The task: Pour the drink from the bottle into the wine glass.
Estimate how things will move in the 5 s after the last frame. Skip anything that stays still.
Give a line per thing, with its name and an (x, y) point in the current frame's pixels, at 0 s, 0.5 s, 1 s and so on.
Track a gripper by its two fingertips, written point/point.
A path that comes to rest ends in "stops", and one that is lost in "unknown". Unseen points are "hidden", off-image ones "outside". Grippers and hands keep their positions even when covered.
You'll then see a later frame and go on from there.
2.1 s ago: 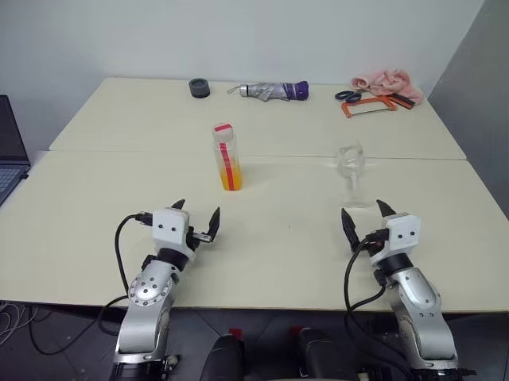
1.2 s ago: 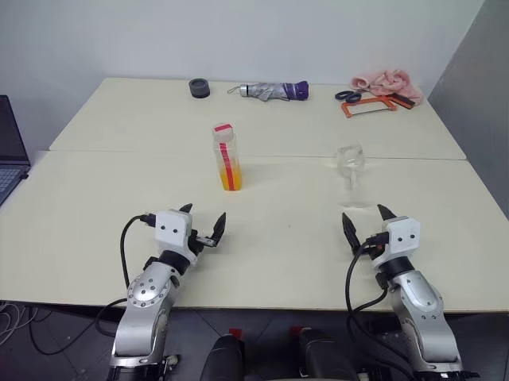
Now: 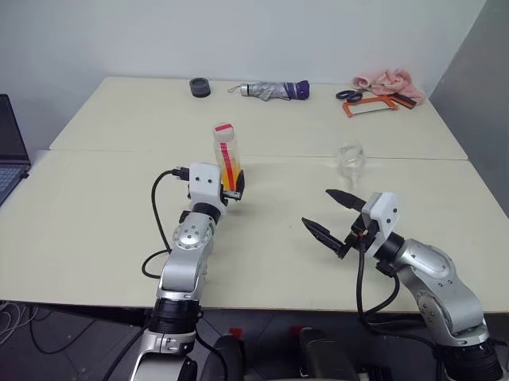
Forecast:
clear bottle of orange drink: (227, 160) (227, 160) (227, 160) (227, 160) (230, 159) (251, 175) (278, 193) (296, 198) (296, 198) (294, 196) (291, 193)
bottle cap with red stripe: (224, 131) (224, 131) (224, 131) (224, 131) (227, 131) (250, 147) (279, 166) (302, 174) (303, 175) (300, 170) (297, 166)
left gripper: (205, 165)/(243, 169) (207, 148)/(246, 151) (204, 142)/(244, 144) (206, 140)/(246, 141) (217, 138)/(240, 138) (247, 153)/(266, 160) (283, 170)/(296, 185) (305, 178)/(313, 199) (305, 179)/(313, 200) (303, 175)/(311, 196) (302, 171)/(310, 192)
right gripper: (301, 217)/(325, 190) (296, 214)/(319, 186) (293, 211)/(317, 183) (293, 211)/(317, 183) (293, 211)/(317, 183) (294, 203)/(319, 174) (292, 192)/(317, 161) (275, 179)/(297, 151) (276, 171)/(291, 155) (275, 169)/(294, 151) (274, 167)/(297, 148)

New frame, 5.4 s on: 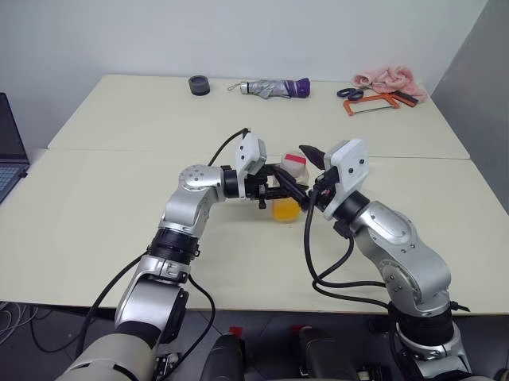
clear bottle of orange drink: (289, 190) (287, 193) (284, 196) (285, 195) (286, 194) (285, 194) (280, 199) stops
bottle cap with red stripe: (294, 163) (291, 163) (287, 164) (288, 164) (289, 165) (289, 168) (284, 171) stops
left gripper: (301, 168)/(309, 188) (299, 170)/(306, 189) (296, 171)/(304, 190) (297, 171)/(304, 191) (298, 171)/(304, 192) (296, 175)/(303, 196) (293, 179)/(299, 201) (293, 179)/(299, 199) stops
right gripper: (273, 166)/(299, 145) (283, 169)/(301, 146) (291, 178)/(307, 142) (286, 175)/(305, 146) (280, 168)/(298, 149) (274, 168)/(290, 154) (274, 185)/(279, 157) (276, 183)/(300, 148) (267, 175)/(293, 141) (272, 172)/(301, 141) (283, 178)/(310, 147)

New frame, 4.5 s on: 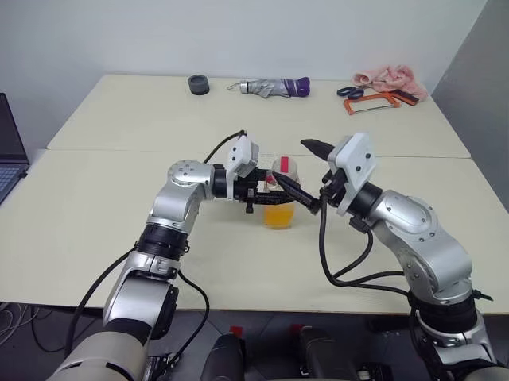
right gripper: (272, 172)/(301, 141) (283, 178)/(310, 147) (278, 176)/(305, 145) (273, 175)/(300, 143) (272, 175)/(299, 144) (275, 178)/(301, 148) (278, 179)/(303, 150) (278, 180)/(304, 151) (272, 178)/(298, 149) (270, 180)/(295, 151) (267, 179)/(290, 149)

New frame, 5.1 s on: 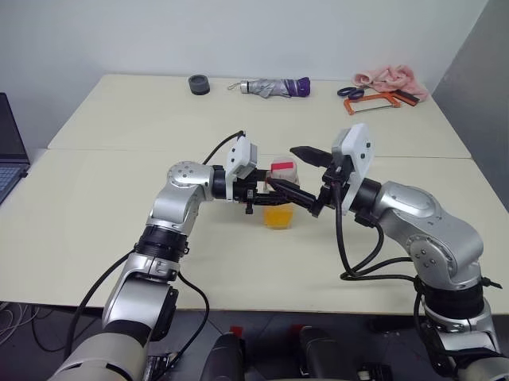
clear bottle of orange drink: (281, 197) (281, 197) (281, 198) (278, 194) (274, 190) (238, 168) (182, 137) (159, 144) (154, 152) stops
bottle cap with red stripe: (283, 169) (283, 166) (289, 153) (343, 176) (392, 220) hidden hidden (405, 232) stops
left gripper: (292, 177)/(298, 198) (292, 177)/(298, 198) (292, 179)/(299, 200) (289, 175)/(296, 195) (285, 170)/(293, 189) (241, 148)/(254, 161) (175, 117)/(196, 121) (146, 123)/(170, 126) (134, 133)/(167, 137) (140, 158)/(179, 160) (150, 182)/(189, 184)
right gripper: (266, 179)/(289, 149) (269, 171)/(285, 152) (274, 159)/(291, 139) (322, 176)/(350, 163) (365, 217)/(403, 210) (337, 215)/(371, 200) (270, 194)/(293, 164) (236, 200)/(258, 172) (226, 202)/(248, 172) (234, 202)/(256, 173) (244, 202)/(266, 173)

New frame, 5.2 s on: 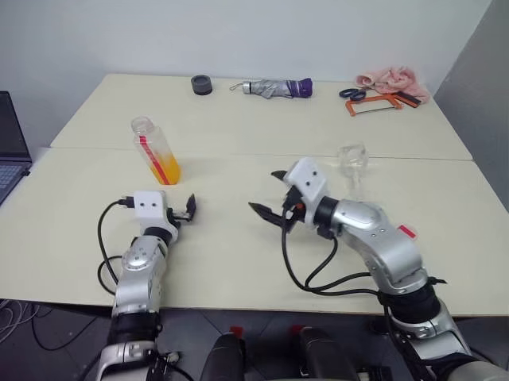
clear bottle of orange drink: (154, 152) (154, 152) (151, 154) (150, 155) (150, 155) (150, 155) (150, 155) (147, 156) (145, 158) (146, 156) (149, 156)
bottle cap with red stripe: (405, 232) (405, 232) (404, 231) (403, 230) hidden hidden hidden hidden (392, 228) (398, 230) (399, 231)
clear wine glass: (352, 173) (352, 173) (352, 173) (352, 173) (334, 160) (317, 147) (306, 151) (309, 166) (312, 181) (276, 169) (270, 166)
left gripper: (154, 192)/(193, 194) (243, 188)/(266, 213) (267, 198)/(278, 233) (267, 198)/(278, 233) (257, 192)/(270, 225) (247, 185)/(262, 216) (238, 182)/(254, 210) (236, 187)/(252, 215) (234, 192)/(249, 220) (216, 179)/(236, 206) (204, 171)/(228, 199)
right gripper: (248, 202)/(270, 173) (336, 145)/(366, 139) (341, 164)/(368, 152) (340, 178)/(359, 164) (326, 171)/(340, 161) (312, 164)/(321, 157) (301, 169)/(306, 166) (300, 183)/(307, 180) (299, 197)/(307, 194) (268, 187)/(275, 184) (262, 183)/(270, 181)

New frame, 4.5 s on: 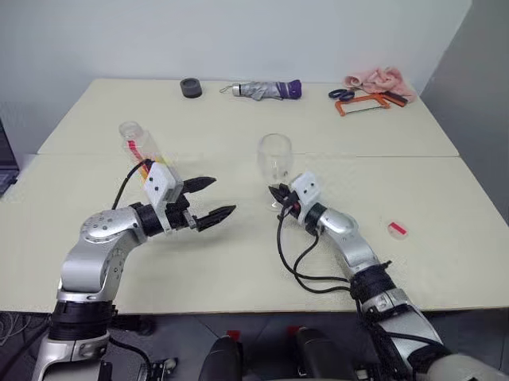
clear bottle of orange drink: (146, 156) (149, 156) (148, 156) (148, 156) (148, 156) (152, 154) (155, 153) (157, 152) (157, 152) (157, 152) (201, 138)
left gripper: (216, 179)/(236, 206) (204, 171)/(228, 199) (199, 167)/(224, 194) (202, 166)/(227, 193) (204, 164)/(229, 191) (170, 183)/(202, 196) (140, 178)/(177, 183) (128, 163)/(169, 165) (131, 155)/(171, 157) (140, 144)/(175, 148) (191, 130)/(215, 137)
right gripper: (268, 187)/(275, 184) (262, 183)/(270, 181) (262, 183)/(269, 181) (258, 193)/(272, 182) (254, 202)/(275, 183) (279, 233)/(297, 205) (278, 245)/(295, 210) (265, 238)/(282, 202) (258, 230)/(276, 193) (257, 236)/(274, 198) (271, 208)/(295, 176)

